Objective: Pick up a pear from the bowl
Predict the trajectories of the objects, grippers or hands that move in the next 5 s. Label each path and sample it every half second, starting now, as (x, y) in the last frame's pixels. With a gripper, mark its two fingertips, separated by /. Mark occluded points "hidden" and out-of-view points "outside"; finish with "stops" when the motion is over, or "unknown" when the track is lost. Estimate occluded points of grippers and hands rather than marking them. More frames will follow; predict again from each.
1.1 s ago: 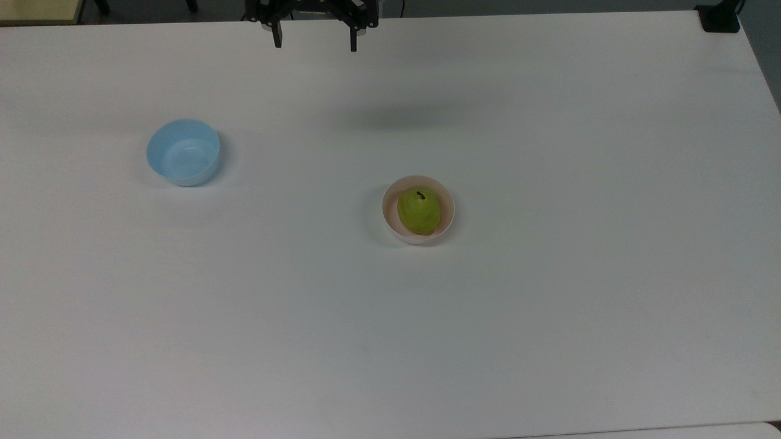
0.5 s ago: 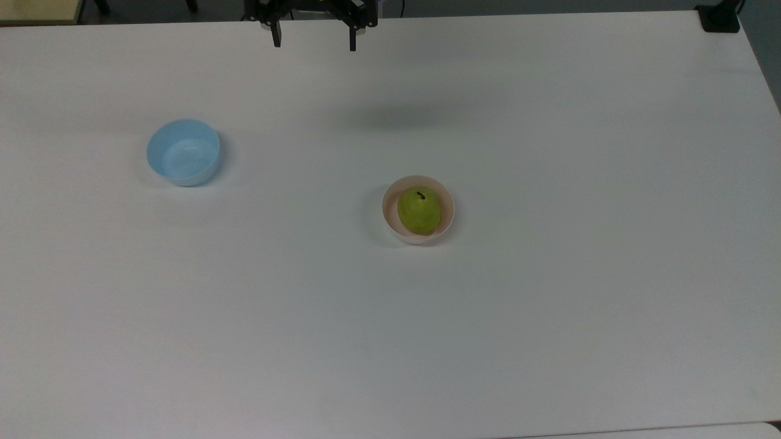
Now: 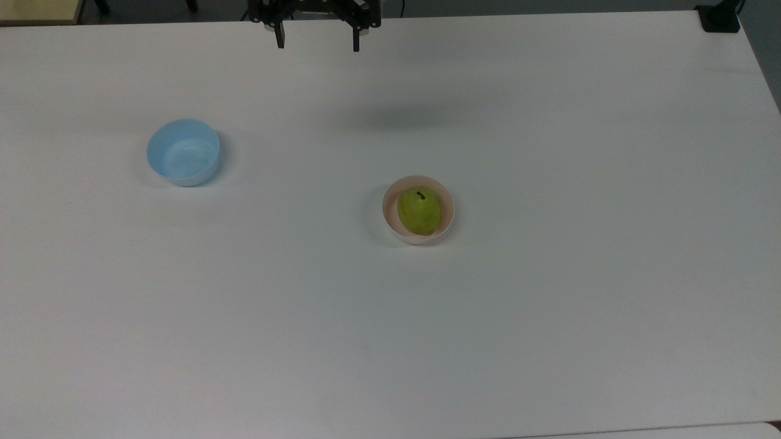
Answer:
green pear: (420, 211) (420, 211) (420, 211) (420, 211) (420, 211) (420, 211) (420, 211) (417, 212) (420, 200) (369, 175) (312, 195)
black two-finger gripper: (281, 48)/(356, 51) (321, 85)/(394, 83) (374, 133)/(442, 125) (378, 172)/(441, 165) (390, 194)/(446, 185) (392, 203)/(444, 194) (393, 211)/(441, 203) (398, 213)/(436, 206) (399, 201)/(439, 193) (347, 175)/(392, 170) (290, 195)/(334, 191)

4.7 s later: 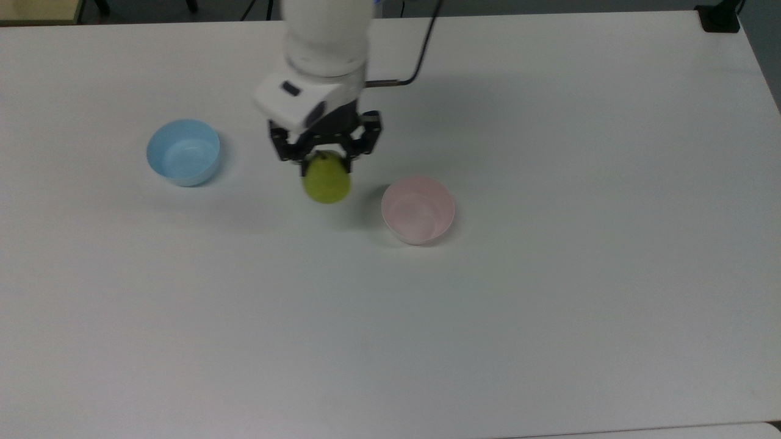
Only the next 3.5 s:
green pear: (326, 177) (300, 210) (297, 225) stops
black two-finger gripper: (304, 177)/(349, 172) (278, 210)/(321, 206) (275, 225)/(316, 221) (265, 223)/(321, 219) (262, 186)/(329, 183) (264, 105)/(338, 107) (268, 52)/(346, 54) (272, 44)/(350, 45)

